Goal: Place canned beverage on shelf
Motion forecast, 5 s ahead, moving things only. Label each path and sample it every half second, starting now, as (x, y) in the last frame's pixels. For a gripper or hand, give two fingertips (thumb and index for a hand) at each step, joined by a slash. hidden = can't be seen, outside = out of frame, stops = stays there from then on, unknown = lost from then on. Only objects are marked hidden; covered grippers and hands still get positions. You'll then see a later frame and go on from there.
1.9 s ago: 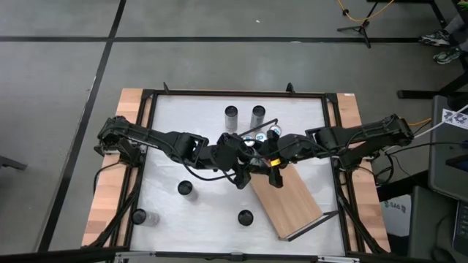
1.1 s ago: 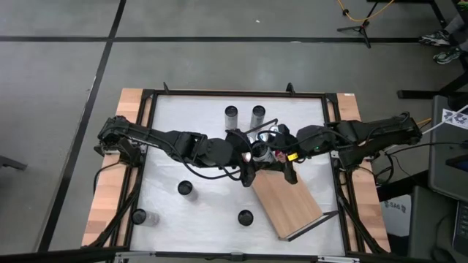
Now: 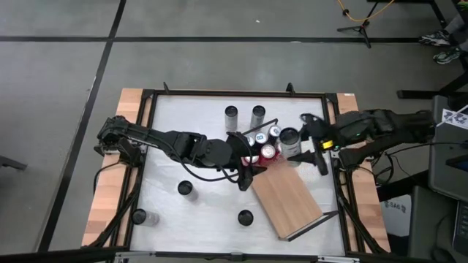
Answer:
silver can with black lid: (291, 147) (317, 137) (303, 153) (296, 161) stops
robot's left gripper: (260, 154)/(266, 168) (260, 152)/(266, 166) (260, 150)/(267, 163) (272, 136)/(280, 148) (290, 131)/(299, 143) (292, 139)/(300, 151) (293, 145)/(301, 157) stops
robot's right gripper: (288, 156)/(286, 143) (311, 147)/(309, 134) (297, 165)/(294, 154) (292, 168)/(290, 157) (291, 169)/(289, 157) (290, 170)/(288, 159) stops

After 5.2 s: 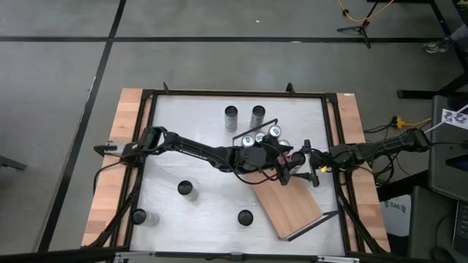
human hand: outside outside outside outside outside outside outside (409, 57)/(411, 64) (328, 46)/(332, 53) (212, 11)/(216, 16) (170, 7)/(175, 10)
robot's left gripper: (293, 148)/(301, 160) (293, 150)/(301, 163) (294, 153)/(301, 165) (294, 153)/(301, 165) (294, 152)/(301, 165) (294, 152)/(301, 165) (293, 152)/(301, 165) (293, 152)/(300, 165) (293, 152)/(300, 165) (291, 131)/(300, 143) (286, 107)/(295, 117)
robot's right gripper: (290, 175)/(287, 158) (295, 174)/(292, 158) (295, 171)/(293, 155) (295, 173)/(293, 156) (295, 171)/(293, 155) (296, 172)/(295, 156) (298, 175)/(296, 161) (298, 177)/(296, 163) (297, 178)/(295, 164) (300, 176)/(298, 162) (304, 172)/(301, 157)

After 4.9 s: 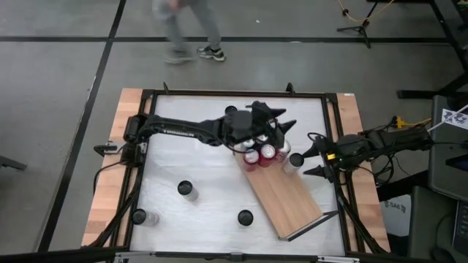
robot's left gripper: (286, 110)/(295, 120) (285, 94)/(293, 102) (281, 85)/(286, 93) (272, 70)/(275, 83) (254, 91)/(257, 103) (254, 106)/(256, 118) (257, 104)/(261, 115) (256, 106)/(260, 117) (258, 108)/(261, 119) stops
robot's right gripper: (303, 173)/(300, 158) (306, 168)/(303, 153) (304, 164)/(300, 148) (297, 138)/(299, 125) (297, 137)/(299, 124) (297, 138)/(299, 124) (295, 139)/(298, 125) (290, 141)/(294, 127) stops

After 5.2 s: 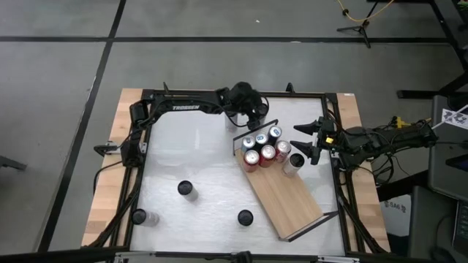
silver can with black lid: (260, 116) (265, 105) (268, 97) (258, 105) (245, 114) (229, 123) (224, 135) (208, 135) (203, 129) (205, 128) (213, 144)
robot's left gripper: (261, 106)/(264, 115) (265, 96)/(269, 106) (269, 80)/(273, 91) (268, 88)/(271, 101) (241, 97)/(246, 110) (223, 107)/(231, 119) (215, 124)/(223, 133) (204, 125)/(213, 132) (197, 118)/(208, 121) (199, 119)/(210, 123) (208, 136)/(218, 144)

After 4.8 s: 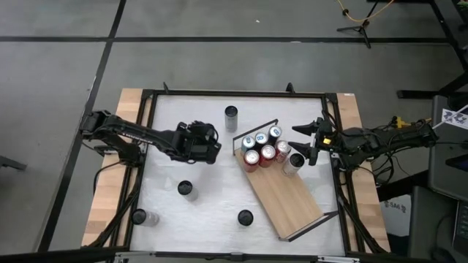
silver can with black lid: (208, 134) (219, 158) (225, 177) (230, 184) stops
robot's left gripper: (203, 127)/(213, 133) (217, 149)/(224, 159) (226, 167)/(227, 179) (231, 176)/(231, 189) (230, 175)/(230, 189) (230, 173)/(230, 191) (230, 173)/(231, 191) (243, 169)/(246, 188) (246, 158)/(253, 174) (226, 163)/(237, 175) (226, 172)/(238, 185)

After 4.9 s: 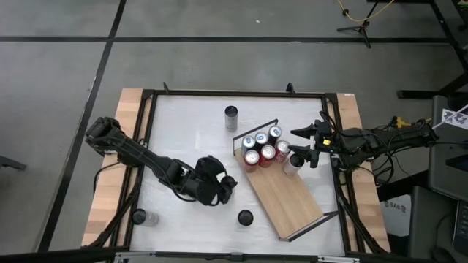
robot's left gripper: (225, 170)/(237, 182) (228, 175)/(239, 188) (227, 176)/(237, 192) (228, 177)/(235, 189) (232, 179)/(236, 192) (239, 183)/(238, 196) (240, 192)/(231, 202) (235, 190)/(226, 199) (238, 186)/(229, 197) (239, 186)/(229, 198) (239, 187)/(228, 202)

